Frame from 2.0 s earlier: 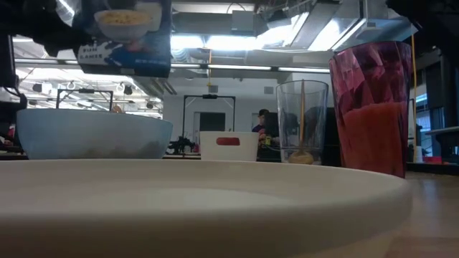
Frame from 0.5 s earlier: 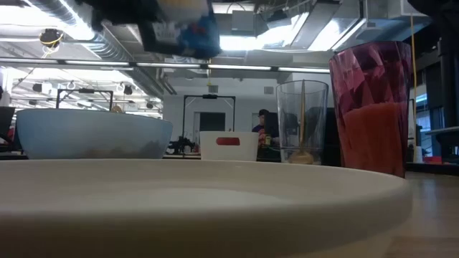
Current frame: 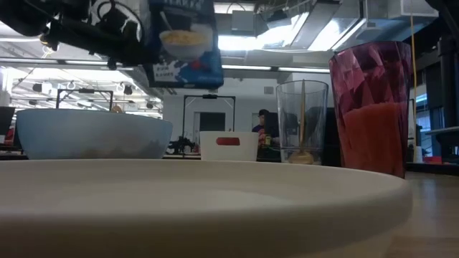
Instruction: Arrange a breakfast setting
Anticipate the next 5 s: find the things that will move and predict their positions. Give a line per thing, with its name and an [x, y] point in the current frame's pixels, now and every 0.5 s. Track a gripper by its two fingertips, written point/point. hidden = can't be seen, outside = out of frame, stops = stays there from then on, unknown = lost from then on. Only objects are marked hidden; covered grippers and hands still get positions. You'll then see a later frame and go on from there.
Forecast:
blue Frosted Flakes cereal box: [183, 31] [167, 50] [161, 56] [158, 52] [158, 51] [158, 48] [162, 47] [164, 53] [159, 59] [150, 64] [142, 69]
robot's left gripper: [155, 61]/[157, 59] [140, 76]/[142, 74] [131, 82]/[132, 81] [128, 83]/[128, 81] [128, 83]/[128, 81] [128, 80]/[128, 78] [131, 78]/[130, 76] [130, 86]/[131, 82] [132, 73]/[136, 60] [132, 64]/[134, 49] [132, 61]/[134, 48]
robot's right gripper: outside [241, 26]/[241, 26] [218, 54]/[218, 55] [212, 61]/[212, 61] [208, 45]/[210, 50] [200, 34]/[202, 45] [184, 21]/[183, 29] [185, 35]/[185, 35] [180, 37]/[180, 37] [174, 49]/[174, 50] [166, 60]/[166, 60]

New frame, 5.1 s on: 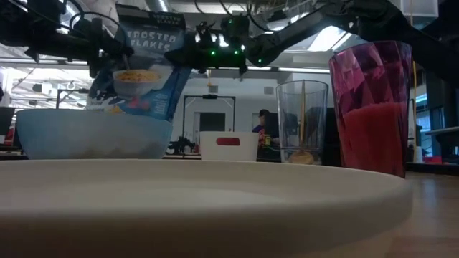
blue Frosted Flakes cereal box: [141, 70] [144, 82] [147, 94] [148, 101] [145, 100] [140, 99] stops
robot's left gripper: [132, 60]/[134, 48] [132, 59]/[135, 52] [133, 68]/[136, 63] [133, 66]/[136, 60] [132, 67]/[137, 60] [132, 52]/[137, 41] [132, 39]/[137, 25] [134, 14]/outside outside outside outside
robot's right gripper: [165, 62]/[166, 62] [167, 82]/[167, 82] [169, 94]/[170, 94] [164, 84]/[171, 84] [163, 83]/[170, 84] [164, 84]/[170, 84] [167, 79]/[174, 78] [171, 64]/[178, 63] [173, 46]/[180, 46] [191, 1]/[197, 3] outside

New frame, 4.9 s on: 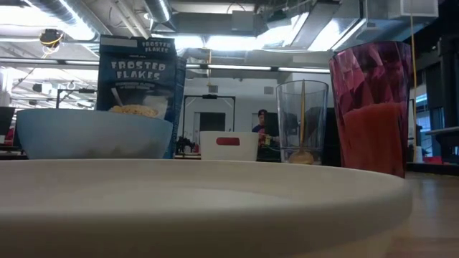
robot's right gripper: outside outside/[251, 3] [307, 41]/[311, 45] [335, 86]/[335, 86] [342, 108]/[341, 106] [342, 115]/[340, 113] [345, 114]/[344, 114] [343, 71]/[342, 71] outside outside outside

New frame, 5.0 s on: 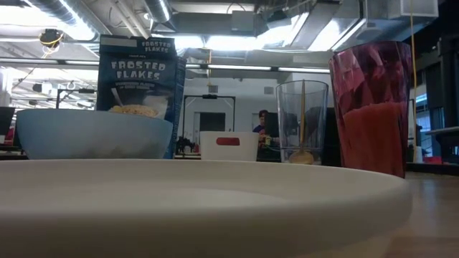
bagel half: hidden hidden hidden [293, 105] [283, 129] [233, 153] [237, 172] [238, 179] stops
robot's right gripper: outside outside [294, 21]/[296, 25] [314, 69]/[317, 75] [292, 73]/[300, 90] [273, 69]/[291, 106] [304, 53]/[316, 82] outside outside outside [219, 62]/[223, 68]

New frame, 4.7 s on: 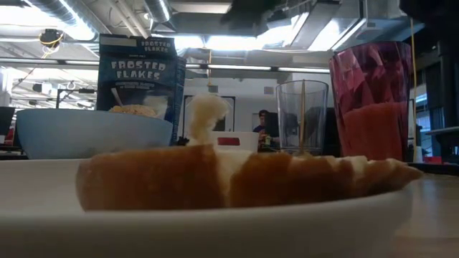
red apple: [228, 146] [228, 146] [228, 146] [228, 146] [230, 146] [232, 146] [236, 132] [237, 103] [228, 67] [206, 38] [160, 7]
robot's right gripper: [220, 24]/[228, 31] [221, 90]/[221, 95] [223, 115]/[222, 119] [224, 129]/[223, 131] [226, 142]/[225, 143] [229, 146]/[229, 147] [236, 133]/[237, 133] [238, 98]/[239, 101] [234, 64]/[235, 74] [205, 22]/[209, 44] outside/[180, 9]

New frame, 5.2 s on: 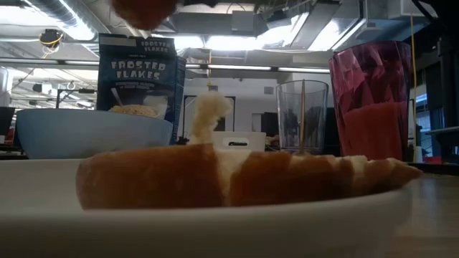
red apple: [146, 1] [133, 0] [142, 37] [151, 74] [159, 110] [156, 111] [152, 116] [142, 122] [136, 122] stops
robot's right gripper: outside/[160, 8] outside outside/[153, 41] [163, 44]/[149, 83] [177, 90]/[158, 115] [172, 88]/[152, 111] [171, 106]/[149, 125] [168, 110]/[149, 129] [184, 95]/[164, 121] [274, 116]/[230, 131] [245, 83]/[236, 129]

